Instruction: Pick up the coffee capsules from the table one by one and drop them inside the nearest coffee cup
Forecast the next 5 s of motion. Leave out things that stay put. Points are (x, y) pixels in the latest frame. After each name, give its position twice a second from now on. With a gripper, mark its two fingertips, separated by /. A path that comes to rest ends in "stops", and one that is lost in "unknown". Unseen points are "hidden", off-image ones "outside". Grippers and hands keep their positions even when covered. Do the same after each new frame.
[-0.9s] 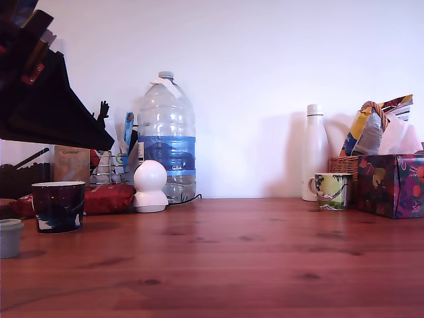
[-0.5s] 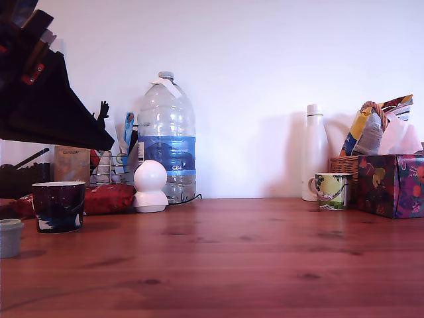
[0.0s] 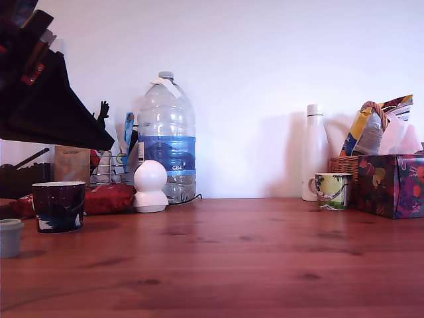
black robot gripper: (113, 141)/(109, 149) outside outside outside outside outside outside outside outside (40, 235)/(0, 242) (45, 238)/(1, 245)

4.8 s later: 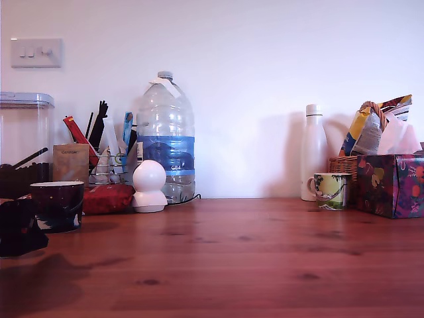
pale grey-green coffee capsule: hidden hidden hidden hidden (48, 156) (52, 140) (53, 146) (53, 159) (52, 169) hidden hidden
black robot gripper: (47, 242)/(0, 248) (42, 233)/(1, 240) (37, 224)/(3, 232) (40, 195)/(11, 203) (59, 160)/(33, 166) (65, 147)/(42, 150) (66, 154)/(43, 156) (66, 166)/(43, 170) (65, 176)/(41, 180) (65, 177)/(37, 181) (43, 154)/(20, 159)

